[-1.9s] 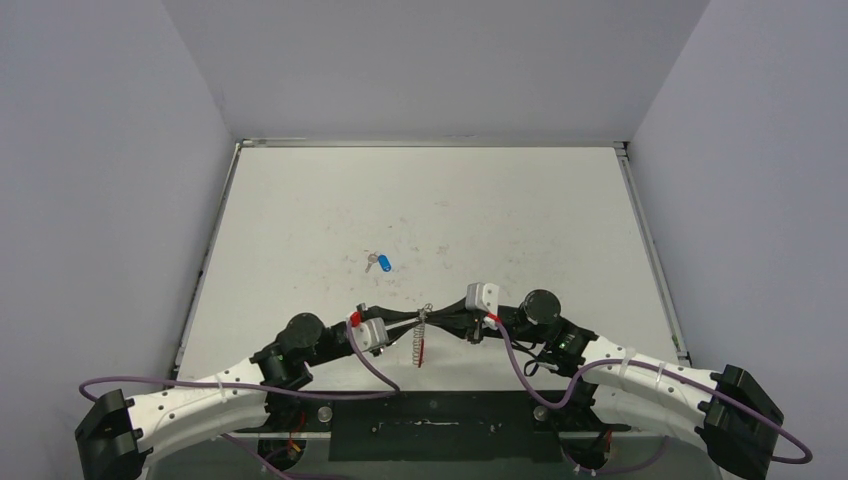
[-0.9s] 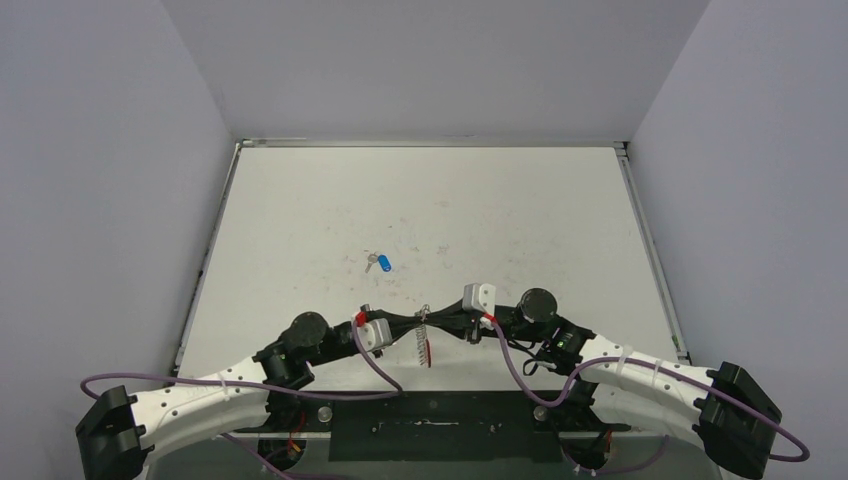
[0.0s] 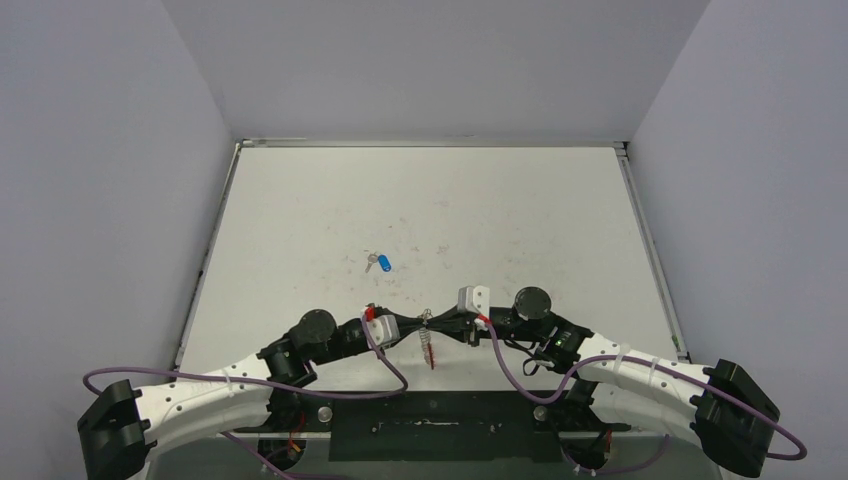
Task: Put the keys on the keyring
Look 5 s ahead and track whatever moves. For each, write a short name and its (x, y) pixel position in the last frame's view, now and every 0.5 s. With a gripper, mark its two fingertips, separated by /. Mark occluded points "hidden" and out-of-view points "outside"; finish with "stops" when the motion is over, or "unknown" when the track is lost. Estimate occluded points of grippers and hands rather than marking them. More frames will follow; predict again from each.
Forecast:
large metal keyring with red grip: (427, 342) (421, 333) (420, 309) (371, 289) (339, 296) (331, 296) (332, 296) (332, 298) (336, 304) (343, 312) (378, 327)
key with green tag: hidden hidden (384, 342) (384, 342) (384, 342) (384, 342) (384, 342) (384, 339) (415, 317) (465, 282) (463, 293)
robot's left gripper: (423, 319)/(424, 322) (419, 315)/(420, 318) (413, 287)/(415, 289) (357, 255)/(359, 256) (327, 275)/(329, 277) (318, 283)/(320, 285) (318, 284)/(320, 286) (318, 285)/(320, 287) (334, 292)/(336, 294) (336, 299)/(337, 302) (355, 305)/(356, 307)
robot's right gripper: (425, 326)/(426, 322) (427, 344)/(431, 304) (431, 336)/(443, 288) (431, 303)/(460, 273) (403, 310)/(429, 300) (375, 341)/(391, 335) (376, 343)/(388, 339) (380, 343)/(383, 342) (420, 304)/(422, 304) (466, 278)/(469, 276) (465, 294)/(467, 292)

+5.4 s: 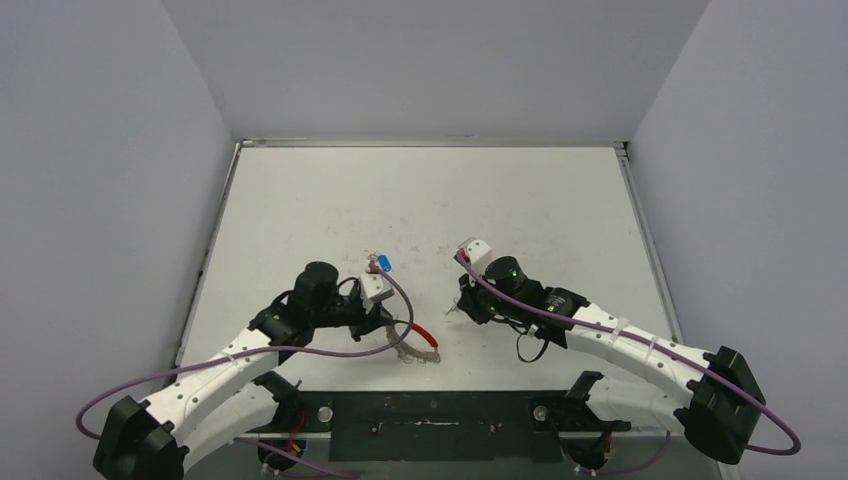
large metal keyring with red grip: (411, 341) (382, 336) (359, 329) (350, 329) (352, 351) (374, 357) (389, 359) (394, 361) stops
key with green tag: (457, 306) (457, 306) (457, 306) (457, 308) (457, 313) (452, 321) (443, 333) (430, 343) stops
robot's left gripper: (392, 317)/(393, 320) (384, 310)/(385, 312) (350, 311)/(351, 314) (331, 313)/(332, 316) (354, 315)/(354, 318) (401, 329)/(401, 332) (411, 329)/(412, 332) (414, 334)/(415, 336) stops
robot's right gripper: (459, 304)/(461, 302) (457, 305)/(459, 303) (457, 306)/(459, 304) (457, 306)/(459, 305) (459, 312)/(462, 310) (459, 313)/(461, 311) (441, 333)/(441, 330) (426, 346)/(427, 343) (424, 339)/(425, 336) stops

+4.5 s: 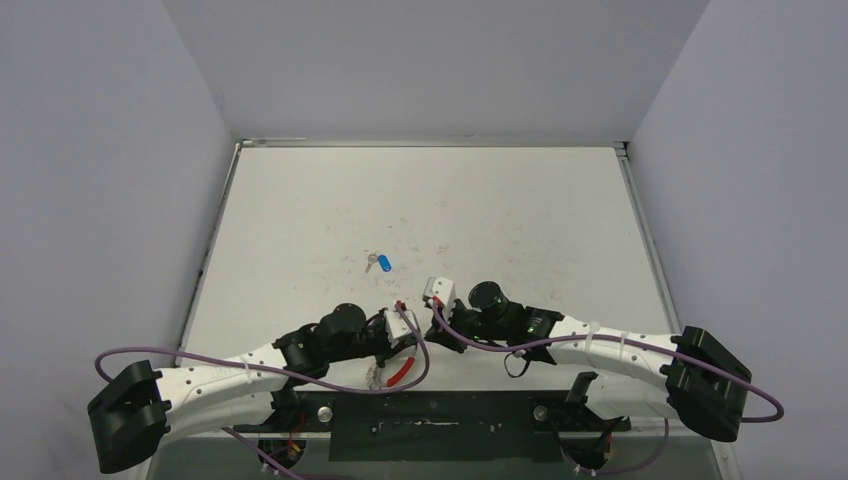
key with green tag: (427, 339) (427, 342) (427, 345) (425, 349) (423, 352) (423, 356) (422, 360) (420, 361) (419, 360) (420, 359) (427, 358)
robot's right gripper: (425, 336)/(427, 333) (426, 337)/(427, 334) (426, 339)/(427, 334) (432, 345)/(439, 313) (429, 355)/(427, 334) (421, 356)/(420, 344) (420, 356)/(419, 352) (422, 360)/(420, 350) (420, 358)/(420, 355) (419, 343)/(419, 340) (431, 347)/(431, 344)

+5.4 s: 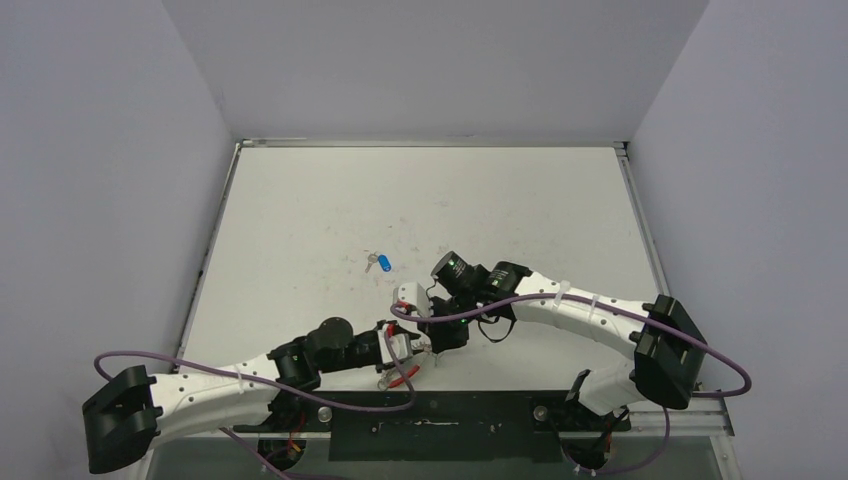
robot's right gripper: (434, 351)/(434, 348) (433, 351)/(433, 348) (432, 350)/(432, 347) (432, 350)/(432, 347) (433, 350)/(432, 346) (433, 350)/(433, 327) (439, 350)/(438, 330) (429, 346)/(427, 333) (430, 349)/(427, 334) (430, 354)/(427, 335) (431, 359)/(428, 344)

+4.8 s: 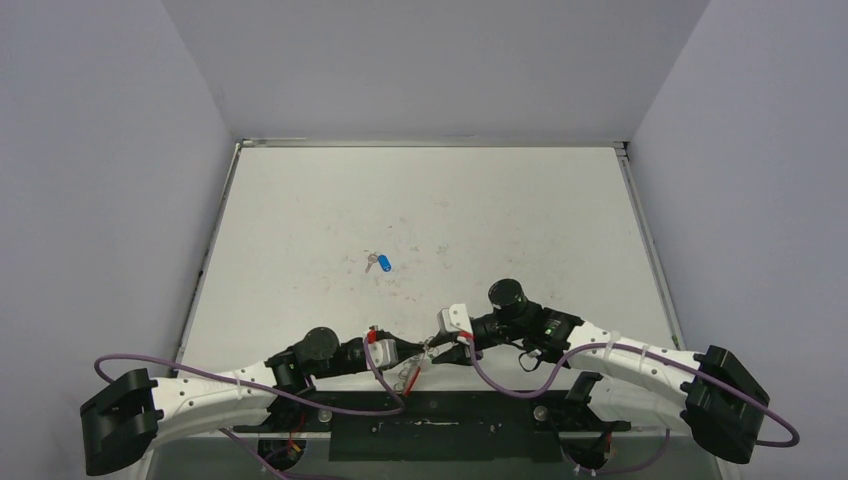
robot's right gripper: (431, 360)/(428, 345) (426, 348)/(425, 339) (427, 346)/(426, 342) (434, 344)/(433, 341) (439, 348)/(439, 345) (435, 348)/(435, 345) (435, 349)/(435, 346) (435, 350)/(435, 346) (437, 349)/(439, 326) (440, 349)/(442, 328) (432, 343)/(434, 331)

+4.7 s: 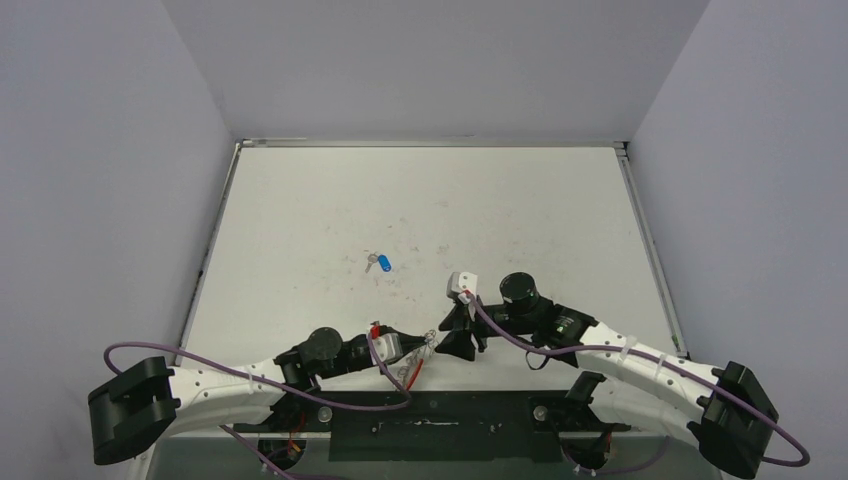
robot's right gripper: (435, 347)/(438, 328) (433, 338)/(434, 333) (435, 333)/(435, 331) (431, 337)/(432, 334) (430, 337)/(431, 335) (435, 339)/(437, 319) (432, 351)/(430, 334) (428, 353)/(427, 339) stops

